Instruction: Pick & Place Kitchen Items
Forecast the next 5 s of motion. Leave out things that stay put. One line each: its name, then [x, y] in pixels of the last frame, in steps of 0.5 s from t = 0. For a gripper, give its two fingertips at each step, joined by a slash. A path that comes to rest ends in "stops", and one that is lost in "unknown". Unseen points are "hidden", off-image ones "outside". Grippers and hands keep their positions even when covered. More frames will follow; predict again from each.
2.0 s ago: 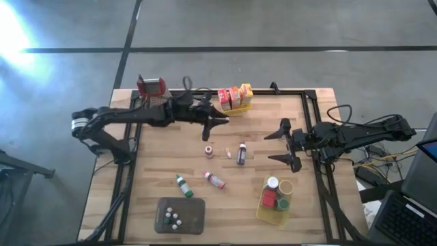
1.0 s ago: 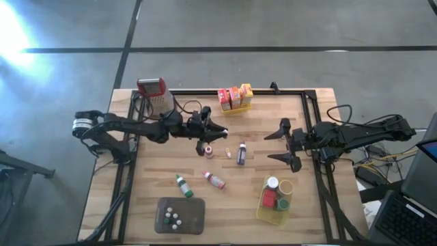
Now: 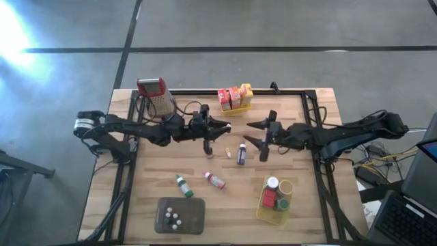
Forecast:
small dark bottle with white cap: [229, 127] [236, 129] [243, 131] [243, 131] [243, 131] [243, 131] [243, 132] [242, 137] [236, 147] [227, 153] [226, 153]
robot's left gripper: [230, 124]/[231, 126] [245, 127]/[245, 130] [245, 127]/[246, 130] [245, 128]/[246, 130] [245, 128]/[246, 130] [245, 128]/[245, 131] [245, 130]/[246, 135] [240, 127]/[240, 138] [226, 124]/[226, 135] [222, 140]/[221, 151] [223, 149]/[222, 159]
robot's right gripper: [244, 136]/[247, 125] [240, 139]/[243, 127] [241, 137]/[243, 127] [241, 136]/[243, 129] [241, 134]/[242, 130] [241, 134]/[242, 130] [241, 134]/[242, 131] [241, 139]/[241, 136] [237, 149]/[237, 147] [227, 156]/[227, 153] [225, 156]/[225, 153]

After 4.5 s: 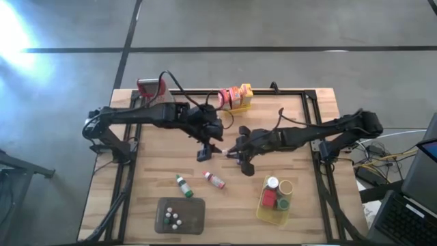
small dark bottle with white cap: [227, 153] [226, 153] [226, 153] [225, 153] [221, 154] [203, 159] [187, 175] [178, 193] [172, 206] [176, 209] [176, 210]
robot's left gripper: [222, 140]/[221, 151] [223, 149]/[222, 159] [224, 148]/[224, 158] [224, 151]/[224, 154] [223, 151]/[223, 154] [198, 157]/[198, 160] [189, 173]/[189, 175] [185, 191]/[184, 194] [176, 200]/[174, 203] [182, 209]/[181, 212] [181, 213]/[179, 215]
robot's right gripper: [227, 156]/[227, 153] [225, 156]/[225, 153] [225, 156]/[225, 153] [225, 156]/[225, 153] [224, 157]/[224, 151] [237, 149]/[239, 138] [257, 143]/[257, 132] [278, 131]/[279, 121] [300, 122]/[301, 114] [305, 121]/[306, 114] [305, 120]/[305, 115]

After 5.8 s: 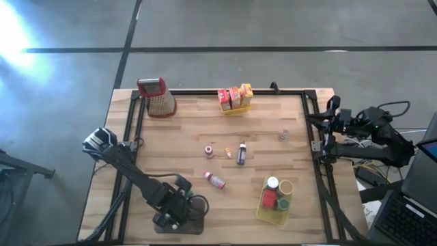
robot's left gripper: [179, 203]/[177, 206] [176, 204]/[174, 207] [176, 207]/[175, 210] [176, 207]/[175, 209] [177, 207]/[175, 210] [177, 207]/[175, 210] [177, 206]/[175, 211] [179, 202]/[177, 207] [207, 186]/[206, 192] [228, 157]/[226, 162] [230, 138]/[228, 142]

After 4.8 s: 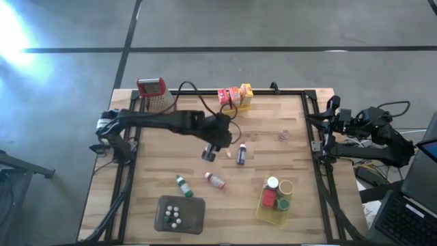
red bottle with white cap: hidden [209, 152] [211, 153] [212, 153] [212, 152] [210, 151] [197, 146] stops
robot's left gripper: [228, 141]/[227, 146] [226, 141]/[224, 144] [227, 141]/[224, 143] [231, 147]/[229, 148] [231, 152]/[229, 154] [230, 154]/[228, 155] [231, 150]/[229, 152] [225, 146]/[226, 149] [222, 147]/[224, 150] [220, 145]/[224, 150] [220, 149]/[222, 152]

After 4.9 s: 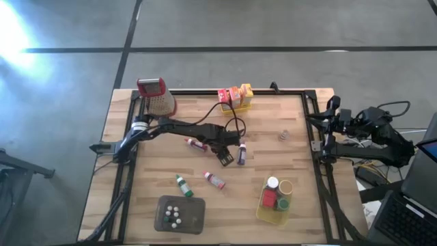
small yellow dropper bottle: hidden hidden hidden hidden [219, 161] [221, 152] [225, 147] hidden hidden hidden hidden
robot's left gripper: [220, 149]/[223, 153] [221, 149]/[222, 151] [214, 152]/[215, 154] [218, 155]/[218, 157] [215, 160]/[216, 162] [218, 154]/[218, 157] [221, 146]/[222, 148] [228, 144]/[228, 146] [231, 140]/[231, 142] stops
robot's right gripper: [305, 118]/[305, 116] [305, 120]/[305, 115] [304, 121]/[306, 114] [305, 120]/[306, 111] [269, 136]/[268, 129] [246, 151]/[244, 143] [236, 149]/[235, 140] [235, 150]/[234, 140] [234, 146]/[235, 138] [234, 145]/[234, 138] [234, 142]/[234, 138]

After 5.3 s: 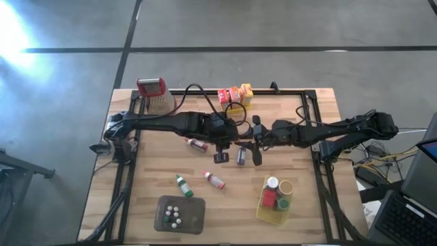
robot's left gripper: [231, 139]/[231, 142] [231, 140]/[231, 143] [231, 136]/[232, 148] [227, 136]/[227, 147] [217, 127]/[220, 139] [216, 130]/[220, 140] [216, 130]/[219, 141] [225, 139]/[227, 151] [237, 142]/[238, 155] [237, 141]/[238, 153] [237, 145]/[238, 150]

